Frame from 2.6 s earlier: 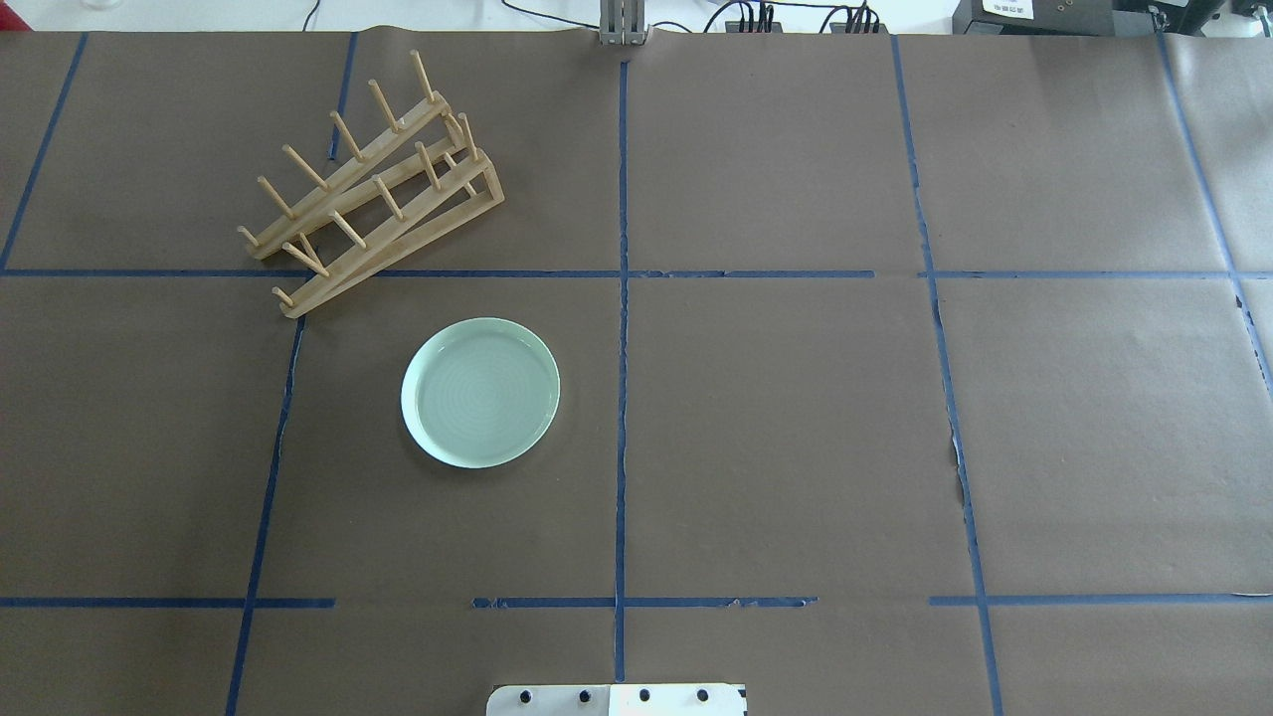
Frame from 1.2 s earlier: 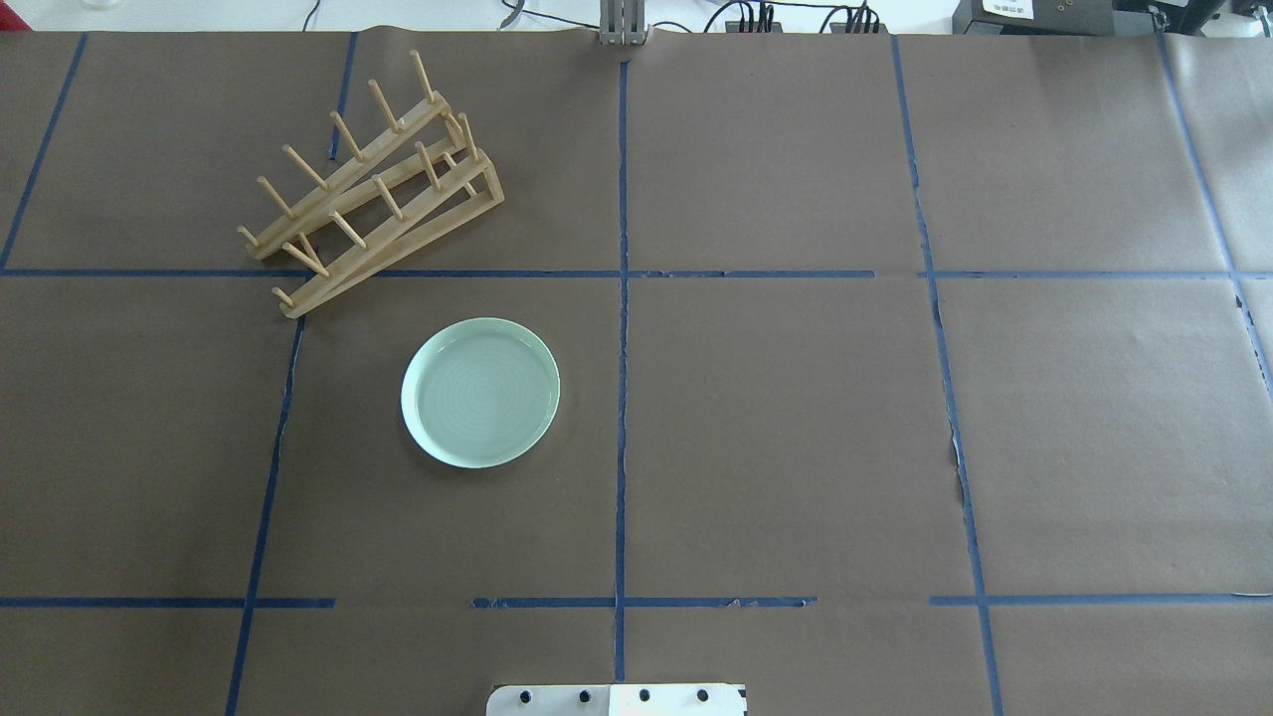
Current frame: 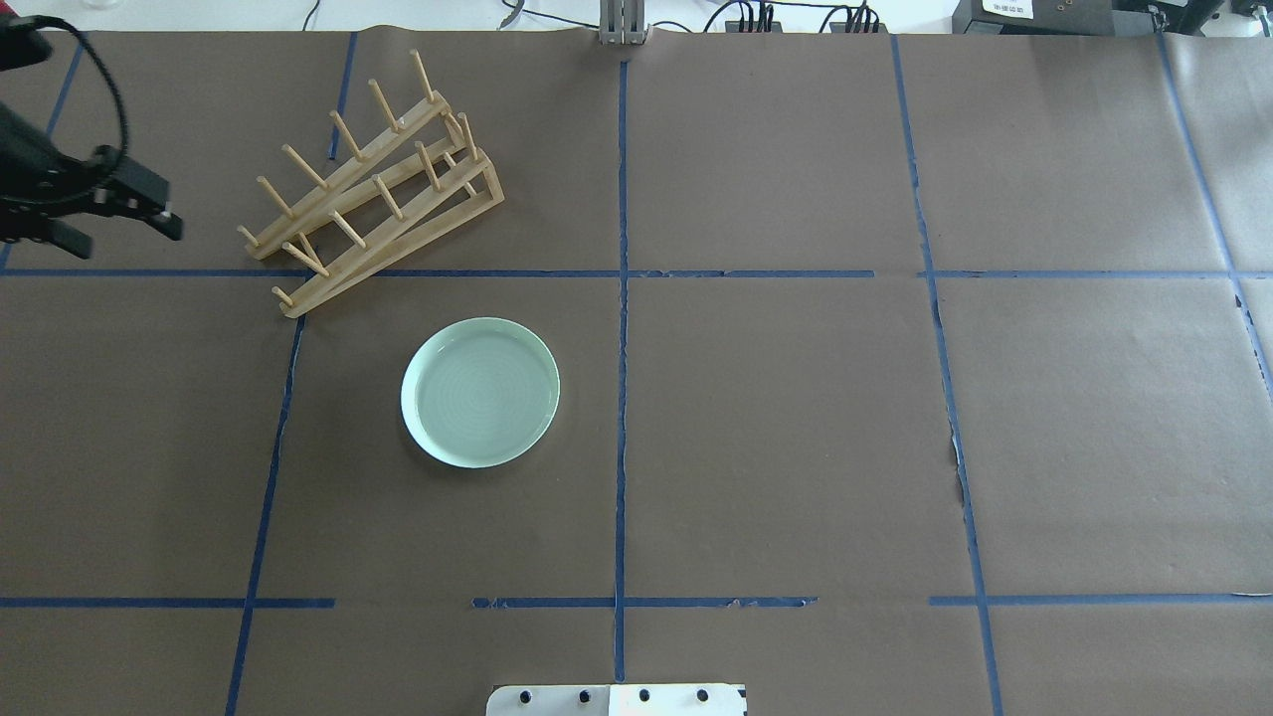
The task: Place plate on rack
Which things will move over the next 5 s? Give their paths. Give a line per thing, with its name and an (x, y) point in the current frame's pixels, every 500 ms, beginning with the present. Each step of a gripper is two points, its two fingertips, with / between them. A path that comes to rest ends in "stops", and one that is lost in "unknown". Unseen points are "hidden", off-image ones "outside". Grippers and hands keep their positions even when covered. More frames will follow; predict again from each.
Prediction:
pale green plate: (481, 392) (481, 392) (481, 392) (481, 392) (480, 391) (478, 390) (477, 388) (440, 300) (346, 82) (358, 14) (364, 0)
robot's left gripper: (103, 253)/(189, 237) (389, 343)/(471, 322) (487, 406)/(560, 387) (513, 401)/(579, 383) (519, 386)/(574, 372) (535, 387)/(557, 382) (545, 369)/(548, 368) (487, 205)/(490, 203) outside outside outside

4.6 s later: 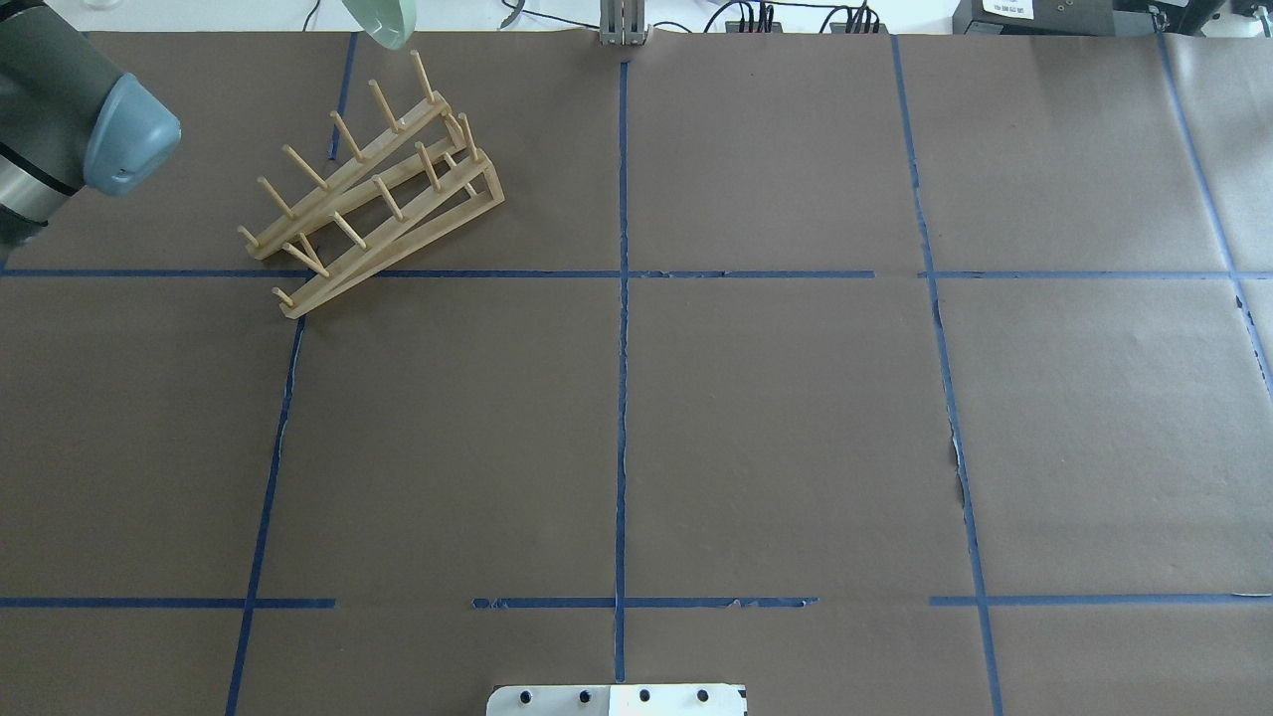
pale green plate: (360, 0) (368, 0) (388, 5) (393, 31) (398, 55) (408, 78) (418, 103) (422, 113) (424, 117) (426, 99) (426, 99)
robot's left gripper: outside outside outside outside outside (399, 13)/(400, 10) (410, 45)/(410, 42) (418, 60)/(419, 58) (418, 71)/(425, 52) (392, 70)/(413, 7) (248, 74)/(279, 21)

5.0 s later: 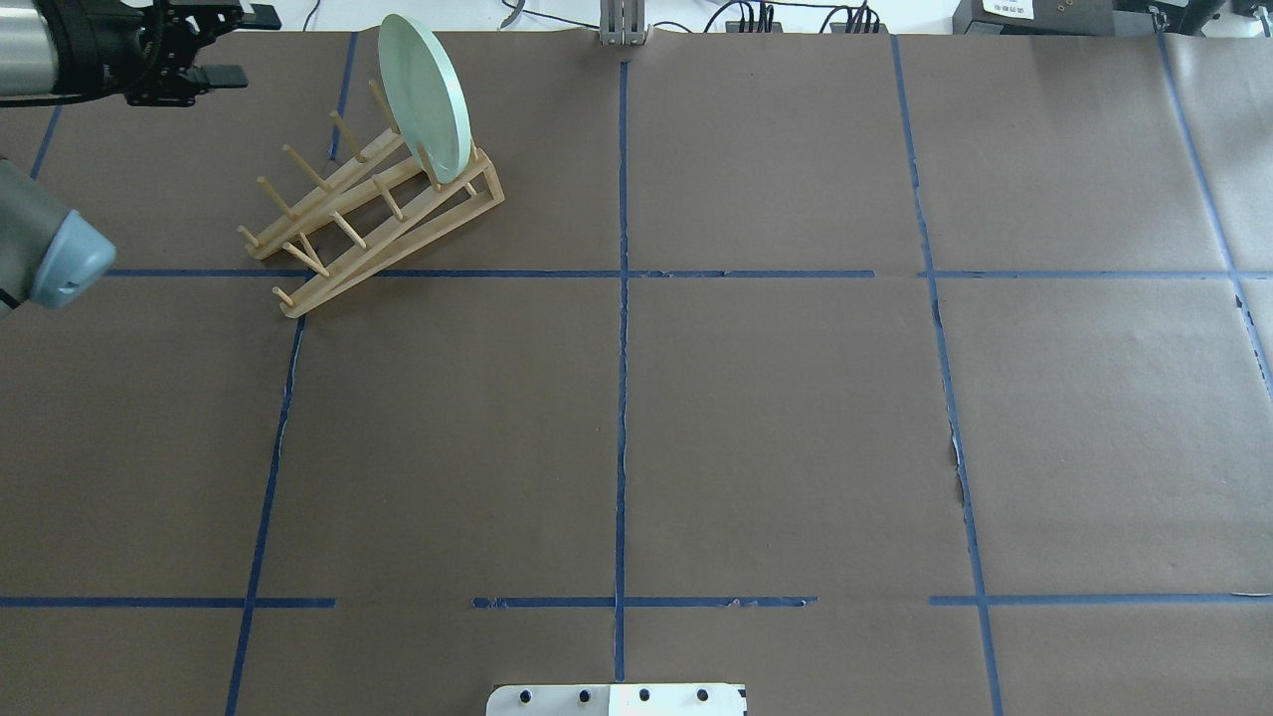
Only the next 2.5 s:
robot's left gripper: (243, 74)/(275, 22) (17, 112)/(82, 109) outside outside outside outside

